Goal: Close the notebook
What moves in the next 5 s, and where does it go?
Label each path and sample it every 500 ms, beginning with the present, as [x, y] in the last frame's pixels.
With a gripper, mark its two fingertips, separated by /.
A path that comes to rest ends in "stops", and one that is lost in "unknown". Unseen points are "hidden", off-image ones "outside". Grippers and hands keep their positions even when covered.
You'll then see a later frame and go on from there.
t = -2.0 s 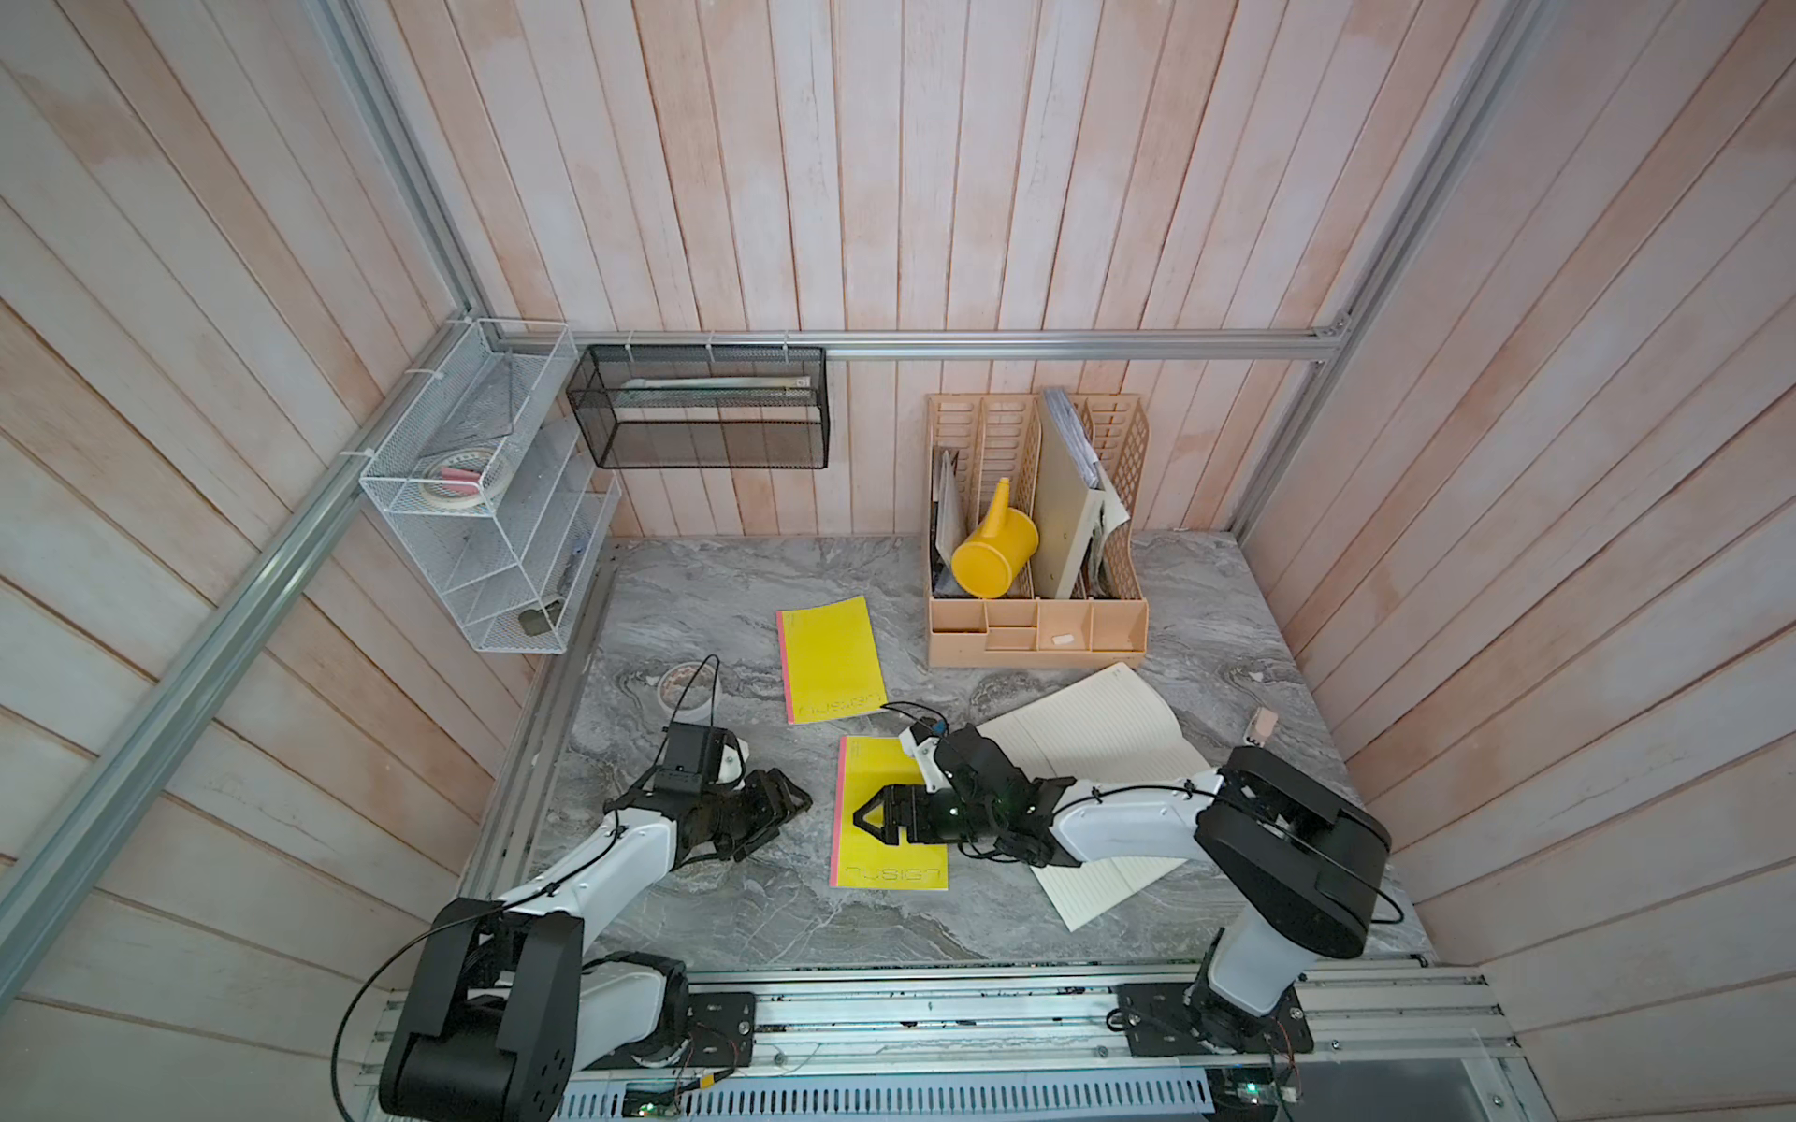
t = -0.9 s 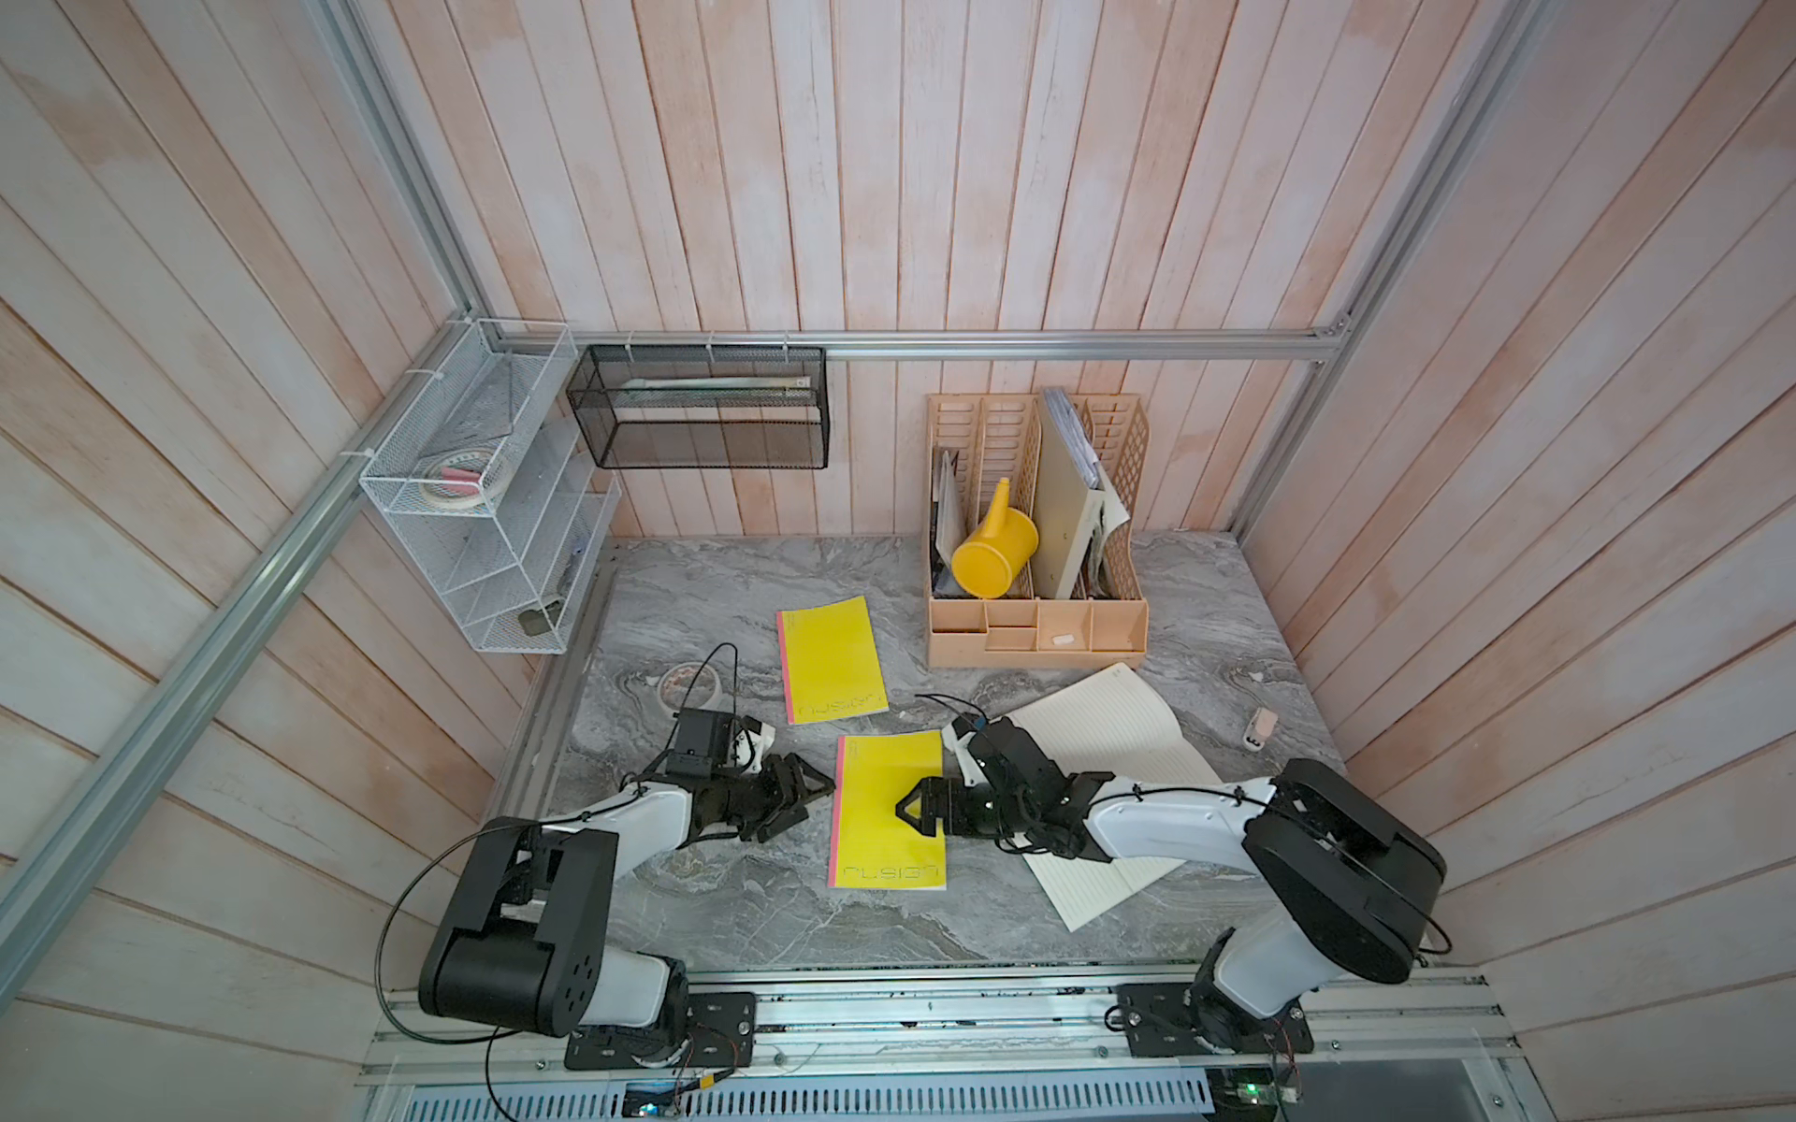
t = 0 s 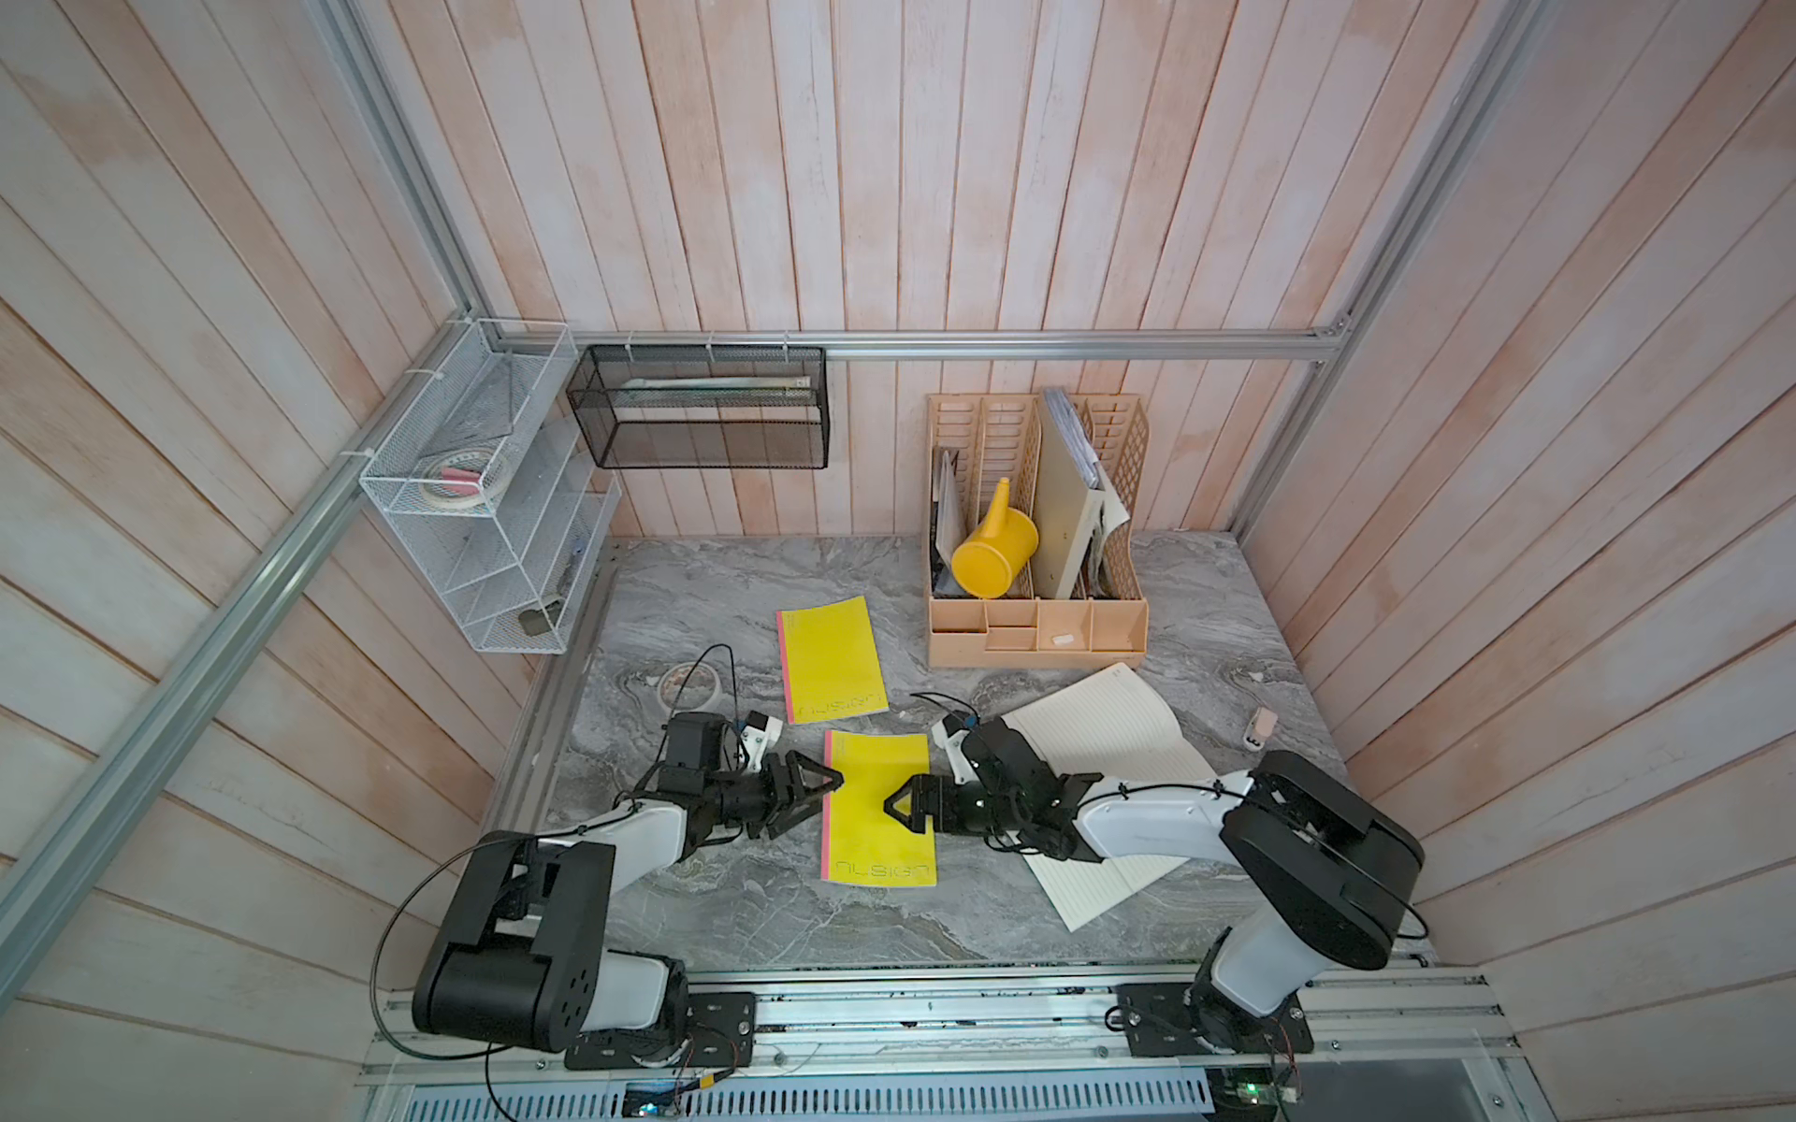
yellow notebook with pink spine: [878, 808] [870, 806] [864, 810] [854, 805] [849, 802] stops
robot's left gripper: [824, 804]/[843, 780] [858, 829]/[874, 807] [835, 819]/[860, 800] [823, 824]/[849, 806] [810, 825]/[837, 805] [810, 825]/[836, 805] [804, 822]/[829, 799] stops
robot's right gripper: [885, 808]/[929, 812] [877, 809]/[920, 812] [872, 810]/[916, 813] [859, 803]/[905, 803] [855, 794]/[905, 788] [875, 813]/[926, 807] [859, 825]/[909, 817] [839, 798]/[891, 787] [848, 794]/[902, 779] [824, 802]/[872, 790] [831, 812]/[875, 806]

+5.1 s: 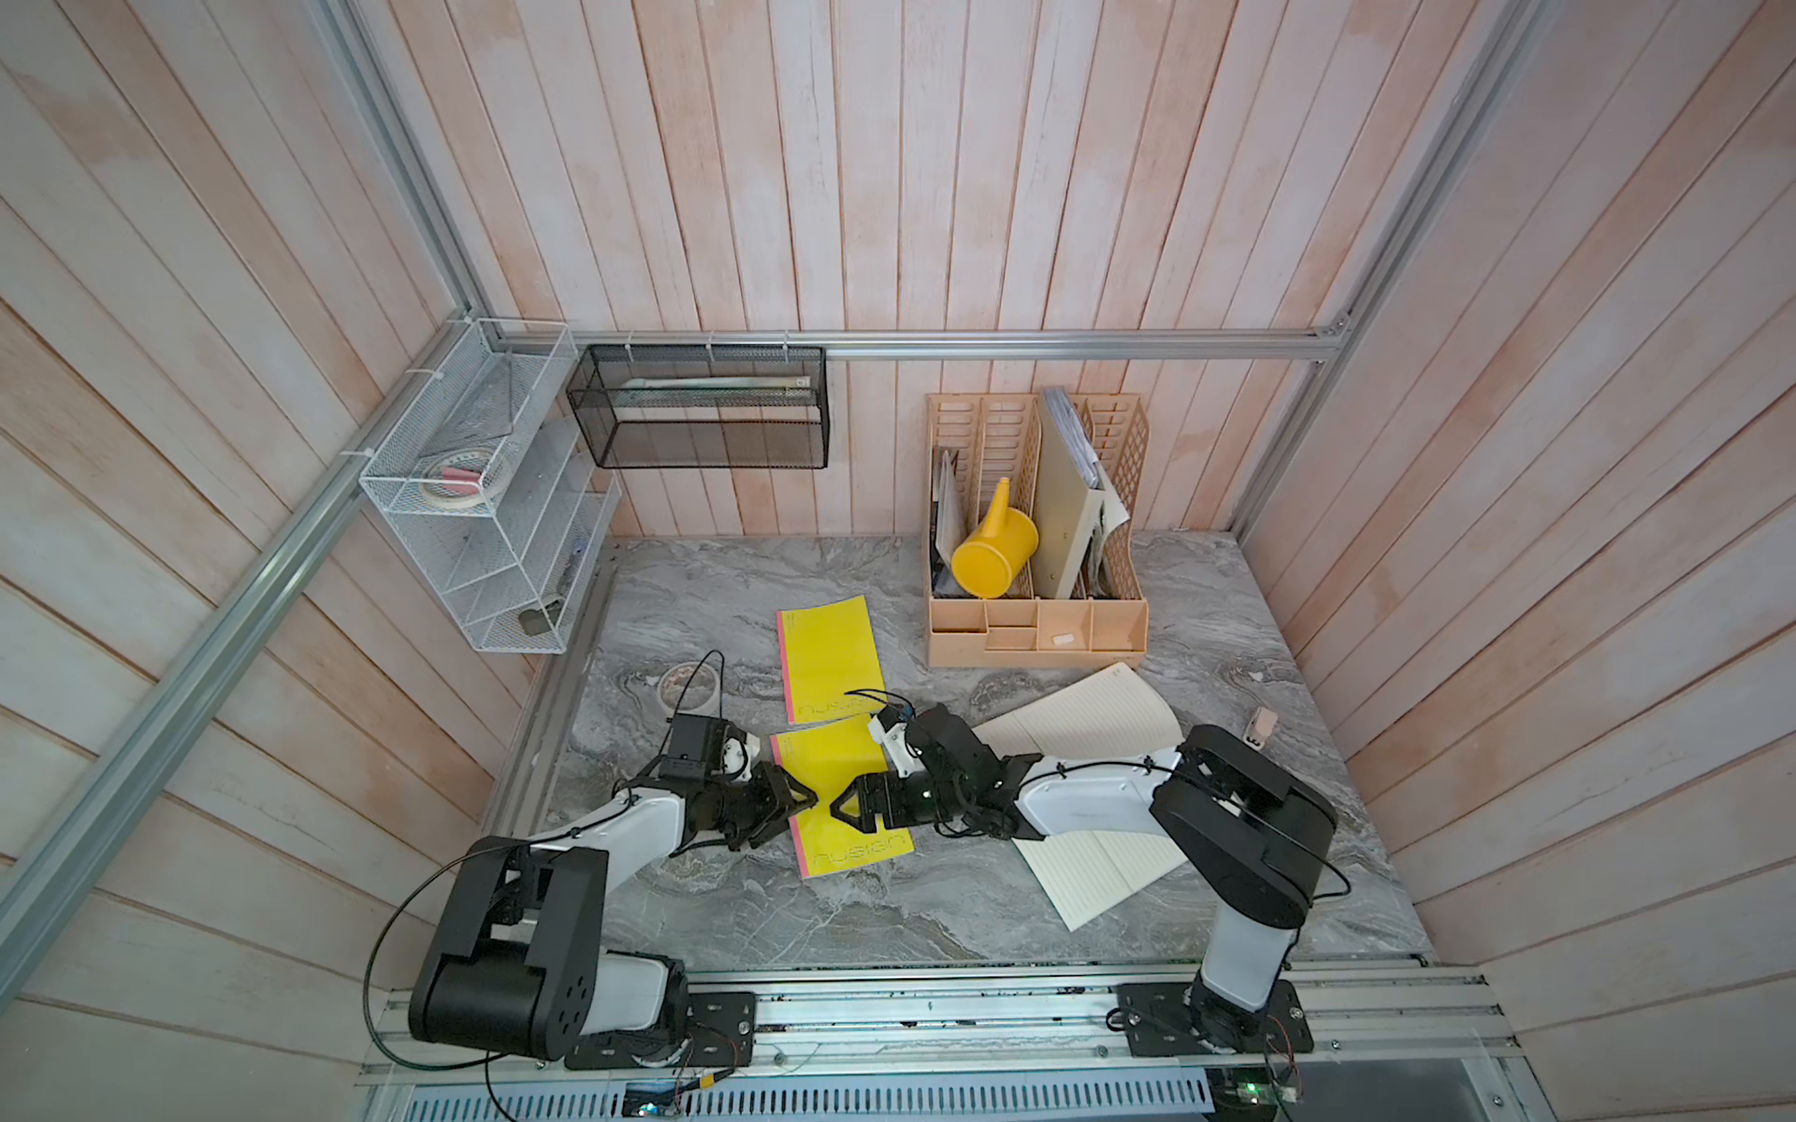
yellow notebook with pink spine: [842, 797] [842, 797] [842, 797] [850, 802] [852, 706] [872, 613] [869, 591] [852, 573] [833, 587] [829, 597] [828, 600]
robot's left gripper: [796, 820]/[815, 801] [791, 816]/[802, 805] [797, 811]/[799, 810] [802, 817]/[804, 815] [811, 704]/[813, 703] [833, 606]/[835, 605] [834, 586]/[836, 585] [820, 576]/[821, 575] [799, 585]/[801, 584] [785, 612]/[787, 611] [782, 616]/[784, 616]
robot's right gripper: [831, 812]/[875, 806] [831, 812]/[874, 807] [831, 812]/[874, 807] [844, 817]/[887, 813] [909, 738]/[951, 740] [946, 737]/[989, 743] [948, 740]/[991, 746] [954, 742]/[997, 750] [952, 748]/[995, 757] stops

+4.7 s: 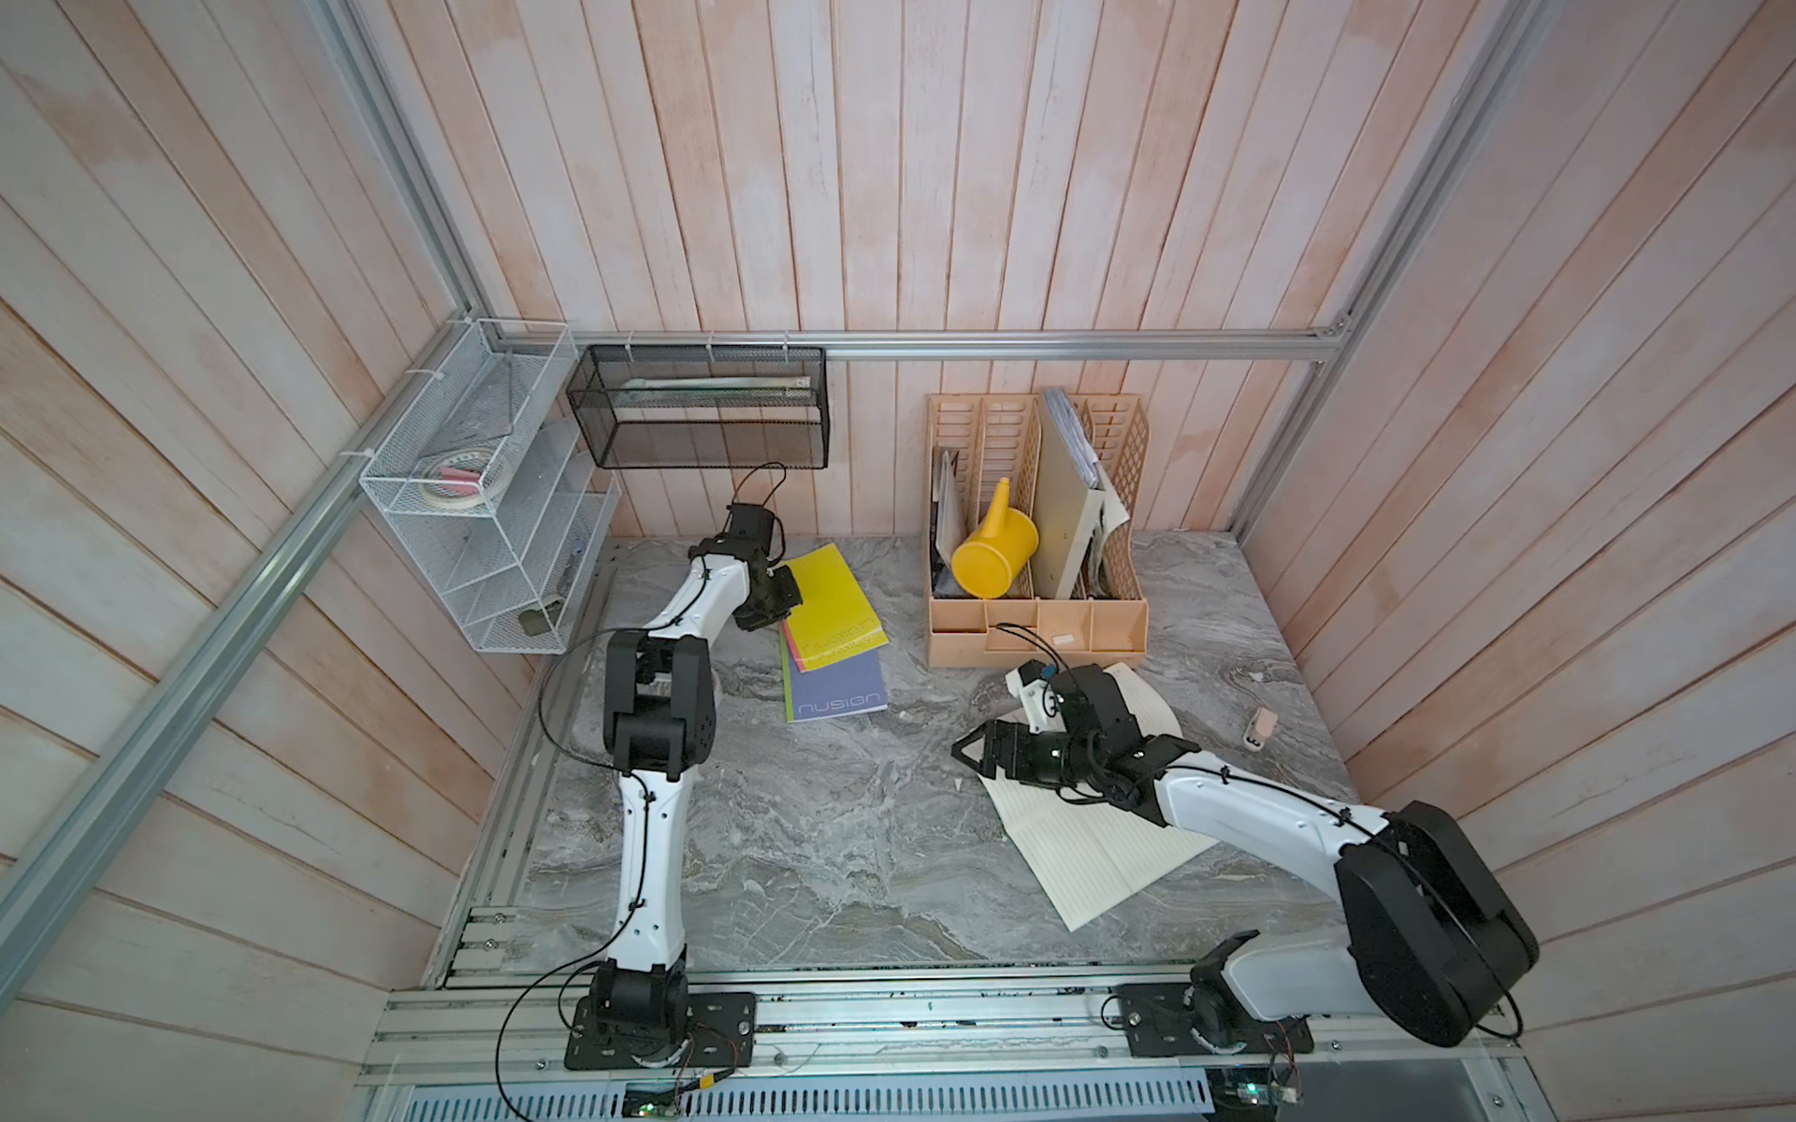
yellow notebook with pink spine: [828, 600] [828, 600] [825, 598] [830, 597] [831, 597] [831, 600] [833, 622] [836, 649] stops
robot's left gripper: [783, 614]/[784, 613] [782, 616]/[784, 615] [772, 624]/[790, 618] [772, 628]/[792, 618] [773, 618]/[788, 608] [784, 603]/[785, 602] [780, 613]/[782, 612] [791, 635]/[793, 633] [786, 644]/[795, 640] [785, 627]/[787, 626] [850, 584]/[851, 584]

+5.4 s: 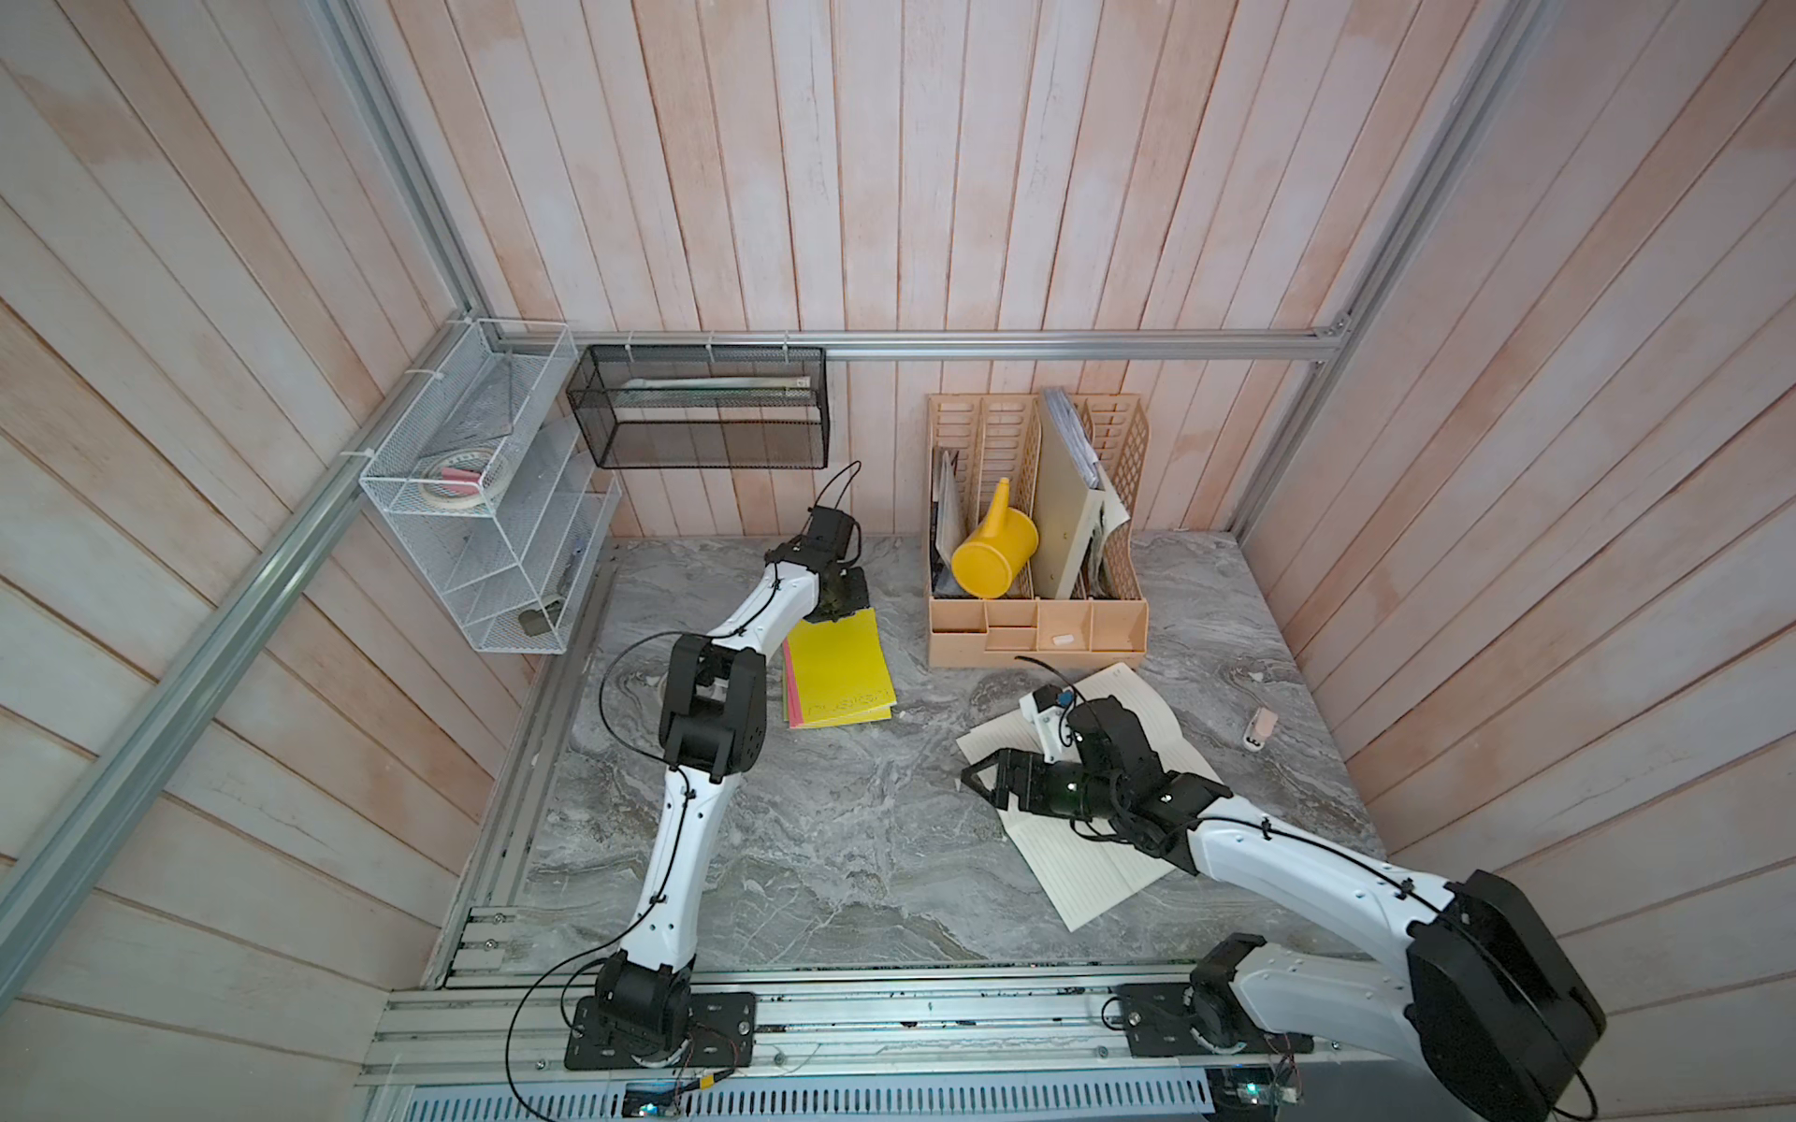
white and orange notebook: [1097, 788] [1097, 788] [1097, 788] [1097, 788] [1097, 790] [1096, 790] [1092, 784] [1060, 772] [951, 802] [882, 812] [855, 818]
robot's left gripper: [850, 605]/[850, 605] [853, 589]/[869, 584] [950, 741]/[970, 733] [1013, 738]/[1031, 728] [1021, 740]/[1039, 727] [1032, 735]/[1047, 720] [1048, 720]/[1048, 720] [1006, 700]/[1007, 700] [862, 771]/[863, 770] [782, 799]/[782, 798] [763, 813]/[763, 813]
robot's right gripper: [963, 776]/[1005, 784] [971, 764]/[1015, 773] [1078, 754]/[1124, 784] [1091, 782]/[1137, 816] [1087, 789]/[1132, 822] [1086, 790]/[1131, 823] [1084, 791]/[1129, 823] [1064, 741]/[1115, 763] [1003, 764]/[1052, 779] [955, 784]/[1002, 794] [932, 793]/[978, 802]

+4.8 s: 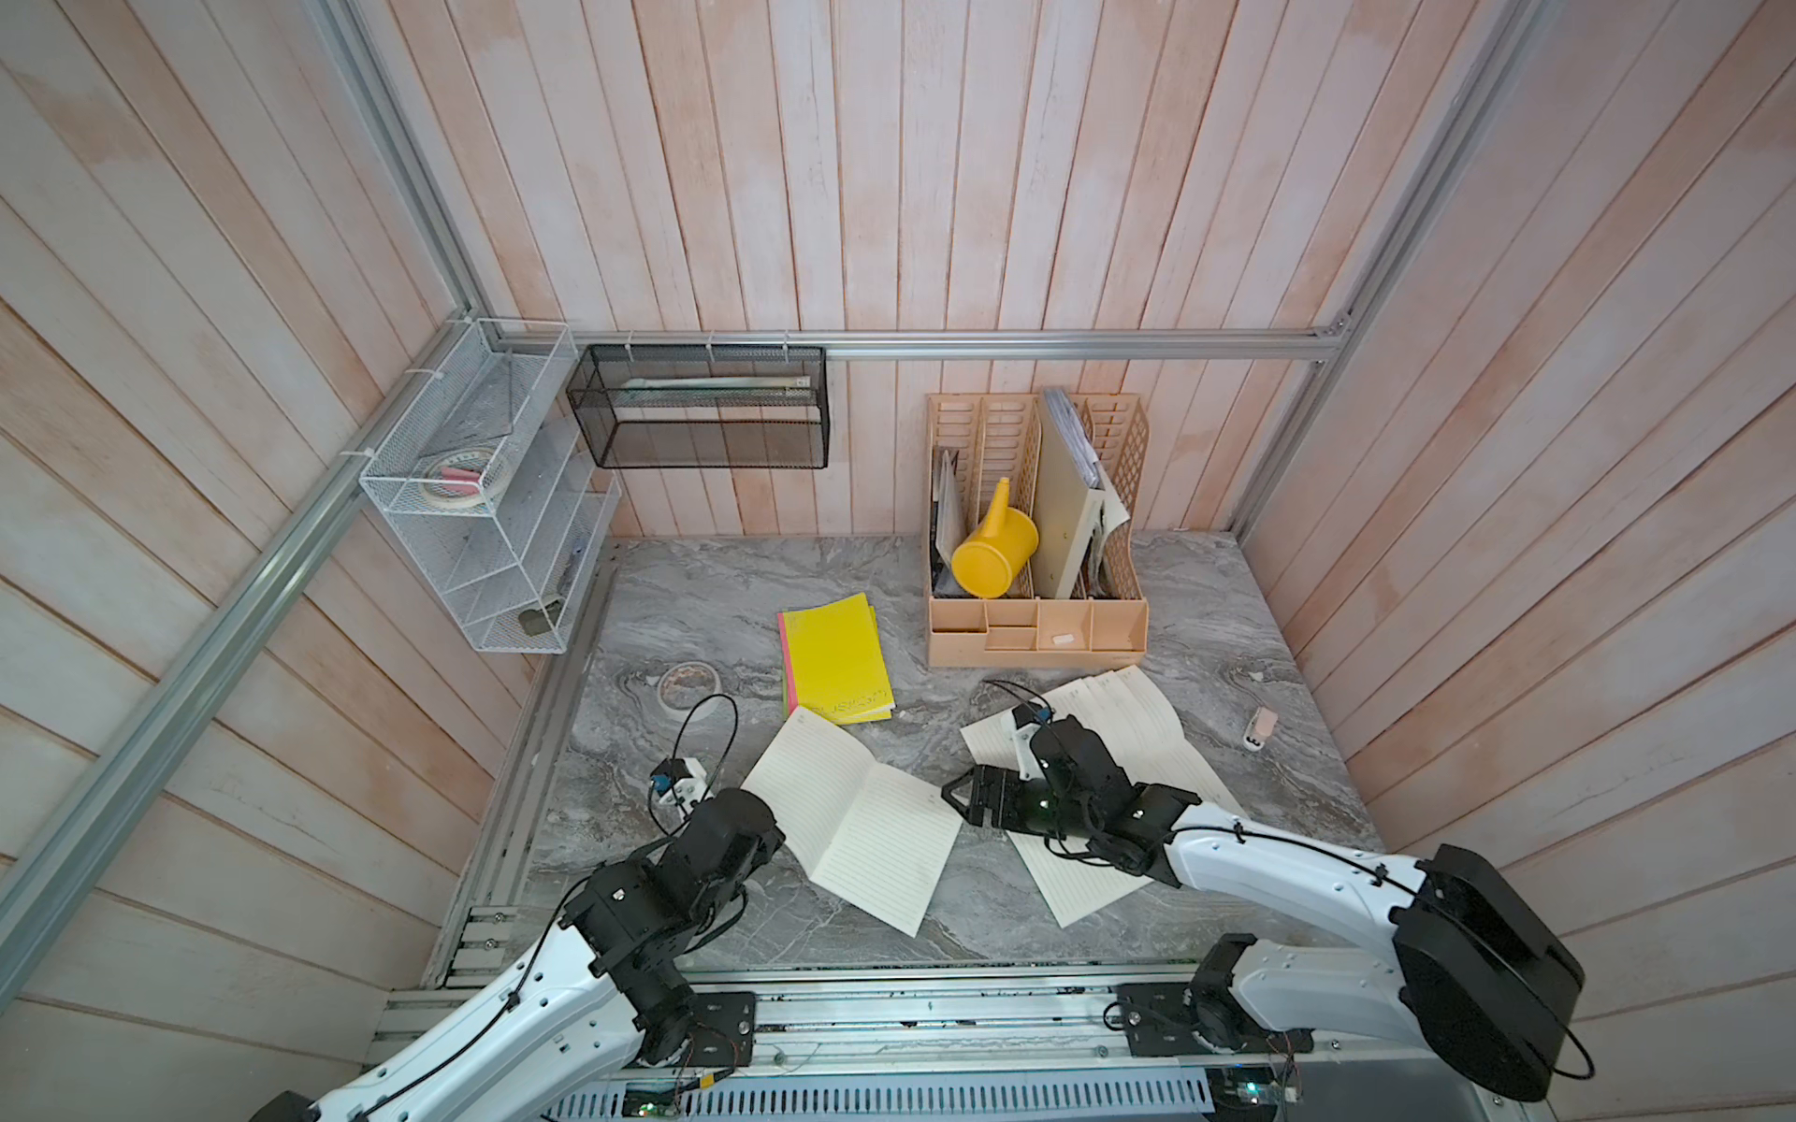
white and orange notebook: [853, 819] [857, 818] [862, 816] [873, 814] [878, 818] [863, 803] [859, 799] [864, 803] [876, 814] [890, 830] [895, 836]
robot's left gripper: [763, 812]/[763, 812] [764, 816]/[764, 815] [767, 814]/[780, 803] [809, 806]/[830, 793] [845, 801]/[870, 794] [792, 703]/[818, 690] [774, 684]/[774, 684] [822, 718]/[822, 718] [855, 765]/[855, 765] [871, 812]/[871, 812] [887, 832]/[887, 832]
robot's right gripper: [943, 792]/[989, 801] [917, 807]/[962, 814] [899, 818]/[943, 825] [895, 815]/[937, 820] [896, 815]/[938, 820] [903, 816]/[945, 821] [914, 811]/[957, 818] [917, 809]/[960, 816] [920, 808]/[964, 815] [931, 764]/[977, 768] [914, 761]/[957, 765]

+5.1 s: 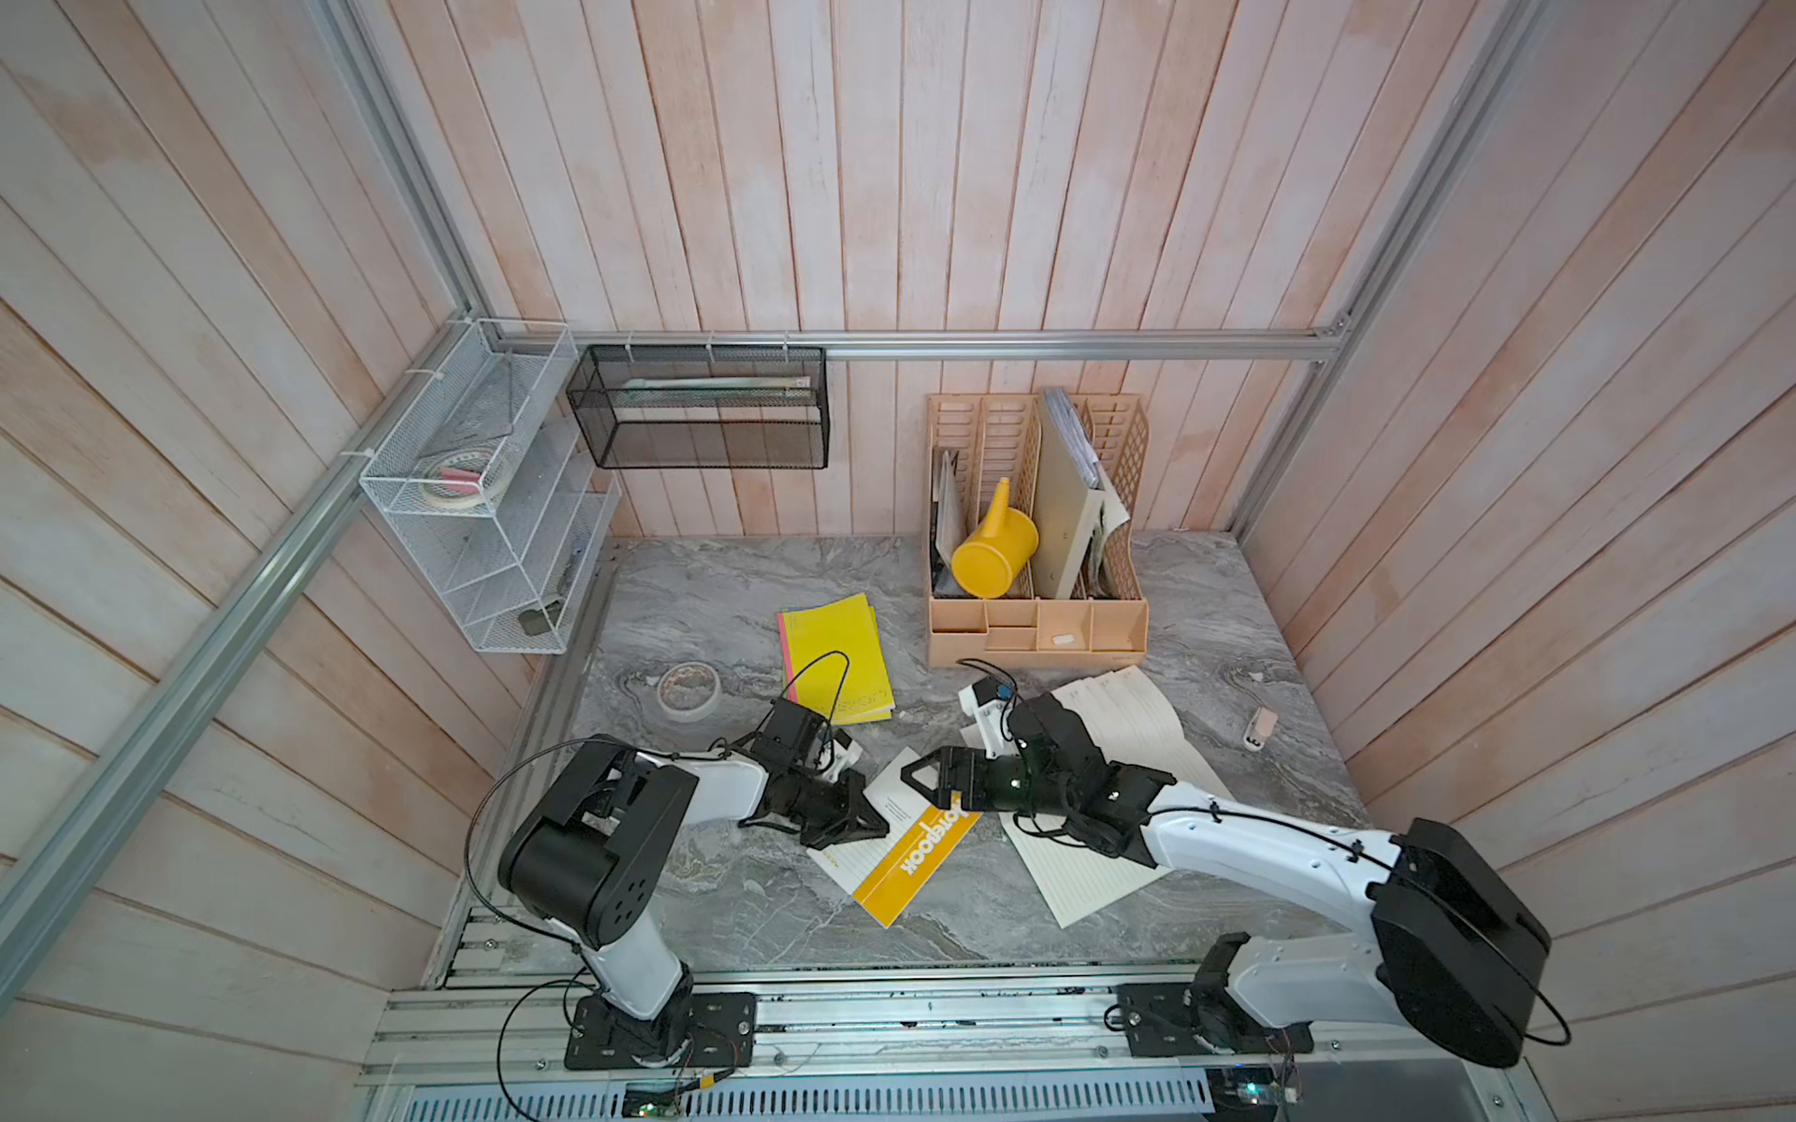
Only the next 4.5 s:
white and orange notebook: [895, 836] [890, 830] [890, 831] [889, 834] [888, 836] [887, 839] [884, 844] [887, 841] [891, 734] [870, 645]
robot's left gripper: [887, 831]/[887, 831] [885, 823]/[885, 823] [866, 777]/[873, 772] [852, 791]/[865, 785] [855, 789]/[870, 782] [860, 803]/[871, 795] [861, 822]/[869, 815] [864, 813]/[864, 812] [873, 709]/[874, 709] [837, 620]/[837, 619]
robot's right gripper: [903, 774]/[944, 777] [887, 827]/[926, 837] [888, 831]/[928, 842] [887, 834]/[926, 846] [885, 835]/[924, 847] [881, 836]/[918, 847] [876, 835]/[912, 845] [897, 805]/[938, 810] [928, 760]/[970, 766] [961, 729]/[1007, 739]

